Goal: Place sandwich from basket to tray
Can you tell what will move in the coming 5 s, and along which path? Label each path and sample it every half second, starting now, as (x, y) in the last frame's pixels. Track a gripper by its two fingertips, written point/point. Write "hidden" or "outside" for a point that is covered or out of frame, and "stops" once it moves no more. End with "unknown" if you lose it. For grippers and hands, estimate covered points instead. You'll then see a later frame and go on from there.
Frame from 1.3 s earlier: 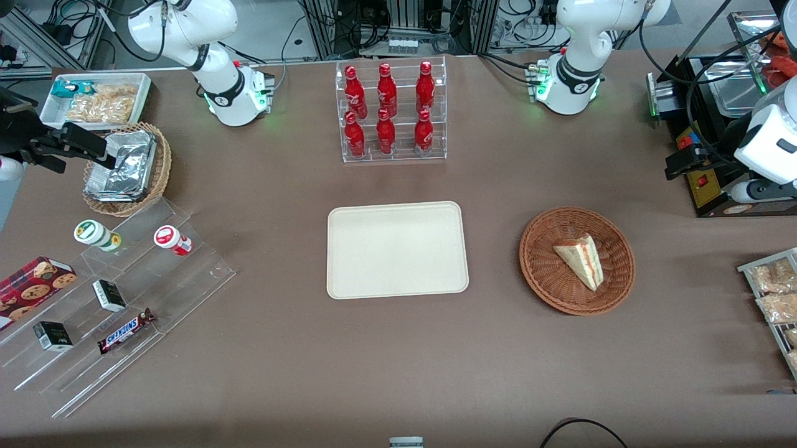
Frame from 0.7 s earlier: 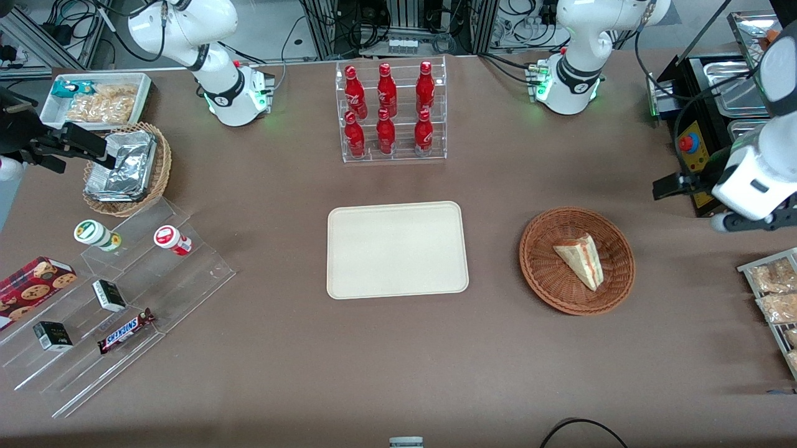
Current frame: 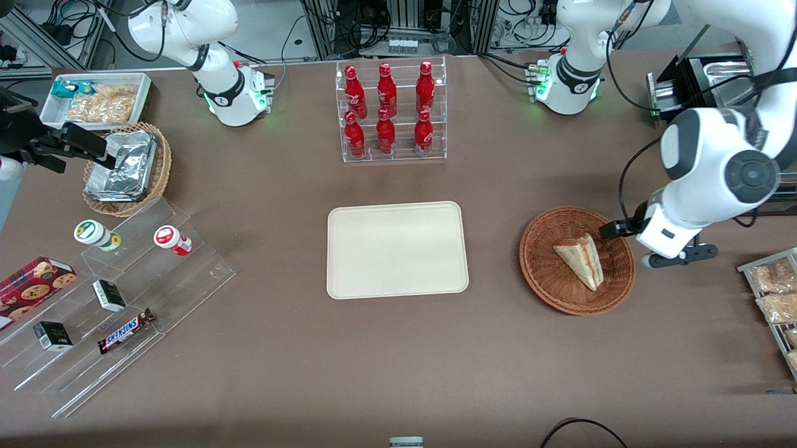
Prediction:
triangular sandwich: (580, 260) (580, 260) (580, 260) (580, 260) (581, 262) (562, 257) (509, 258) (456, 257) (422, 257) (408, 257) (404, 255)
gripper: (605, 237)/(642, 229) (583, 249)/(610, 229) (576, 253)/(597, 229) (570, 258)/(589, 237) (577, 253)/(582, 248) (570, 241)/(576, 237) (510, 243)/(515, 242) (453, 239)/(459, 238) (417, 242)/(422, 241) (403, 241)/(408, 240) (399, 238)/(404, 237)

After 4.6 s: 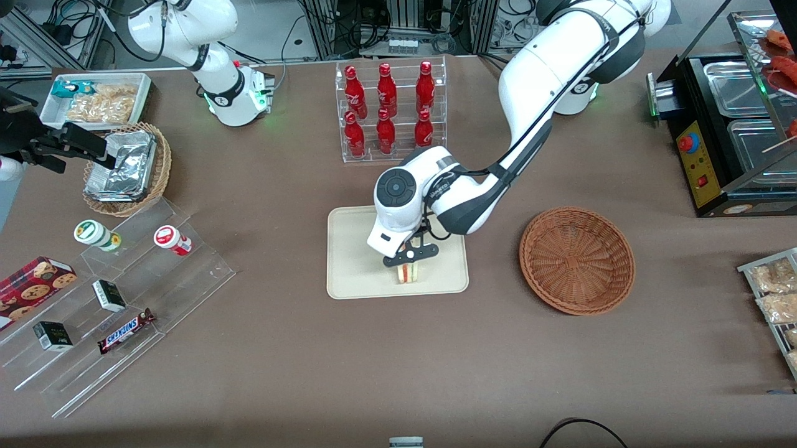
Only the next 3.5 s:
gripper: (402, 241)/(407, 240) (398, 238)/(404, 237) (384, 244)/(412, 236) (395, 237)/(431, 227) (443, 235)/(480, 221) (522, 233)/(565, 221) (574, 210)/(620, 203) (631, 177)/(680, 171)

